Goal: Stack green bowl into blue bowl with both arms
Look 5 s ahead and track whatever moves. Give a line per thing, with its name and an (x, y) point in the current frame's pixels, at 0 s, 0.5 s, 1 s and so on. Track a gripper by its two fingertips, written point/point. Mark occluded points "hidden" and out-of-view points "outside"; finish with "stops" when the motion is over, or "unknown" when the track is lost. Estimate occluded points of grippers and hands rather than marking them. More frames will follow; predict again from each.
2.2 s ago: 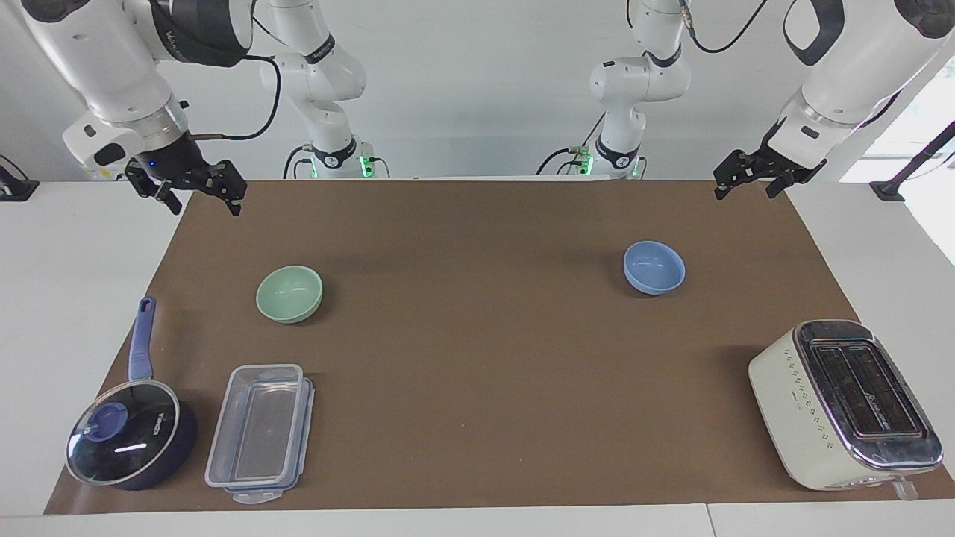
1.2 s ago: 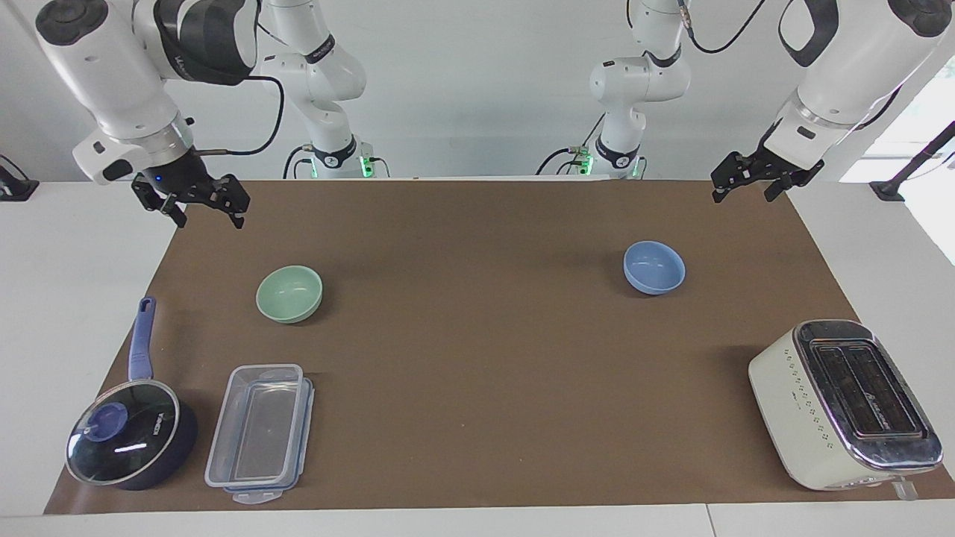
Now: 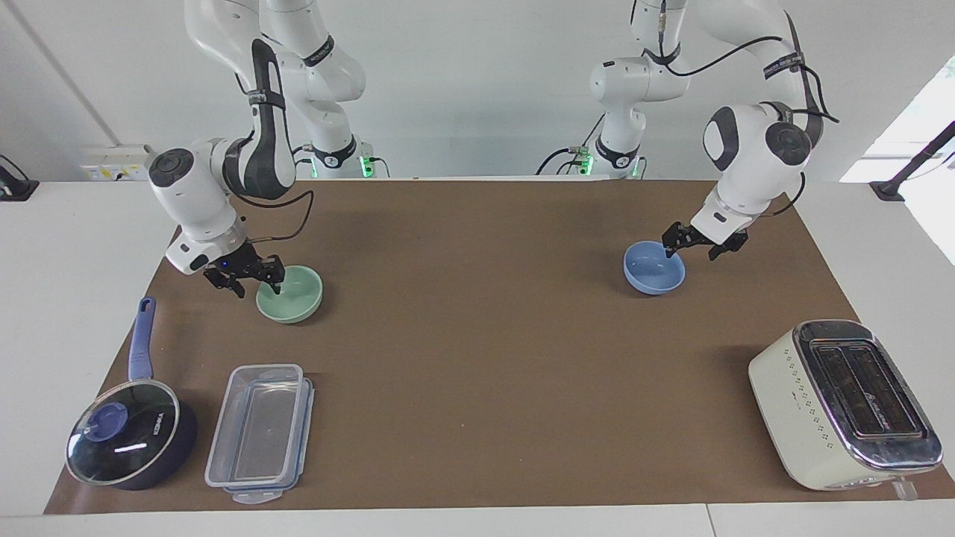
green bowl: (289, 294) (290, 293) (305, 279) (380, 272) (430, 272) (442, 272) (442, 272) (476, 262) (513, 253) stops
blue bowl: (654, 267) (654, 267) (653, 267) (629, 261) (576, 260) (512, 267) stops
robot's left gripper: (671, 256)/(711, 257) (667, 268)/(705, 270) (663, 268)/(685, 271) (664, 267)/(666, 267) (566, 257)/(569, 257) (537, 274)/(539, 274) (530, 276)/(544, 279) (538, 244)/(577, 254) (666, 211)/(708, 221) (715, 206)/(760, 212) (725, 200)/(773, 206)
robot's right gripper: (244, 296)/(277, 292) (258, 296)/(271, 294) (262, 284)/(264, 284) (347, 282)/(349, 281) (409, 275)/(411, 275) (409, 276)/(411, 276) (409, 276)/(411, 276) (436, 267)/(438, 267) (483, 256)/(485, 256) (487, 262)/(489, 262) (492, 256)/(494, 256)

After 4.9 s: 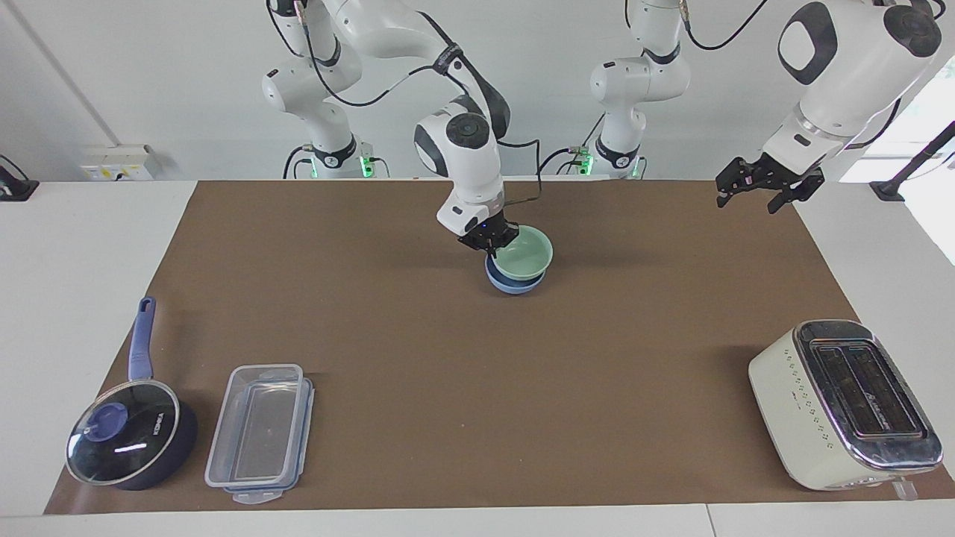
robot's right gripper: (492, 257)/(494, 257) (489, 257)/(491, 257) (491, 261)/(493, 261) (488, 265)/(490, 265) (489, 266)/(491, 266) (455, 266)/(486, 265) (328, 251)/(378, 250) (225, 200)/(278, 204) (208, 204)/(262, 207) (211, 211)/(264, 214) (203, 205)/(257, 209)

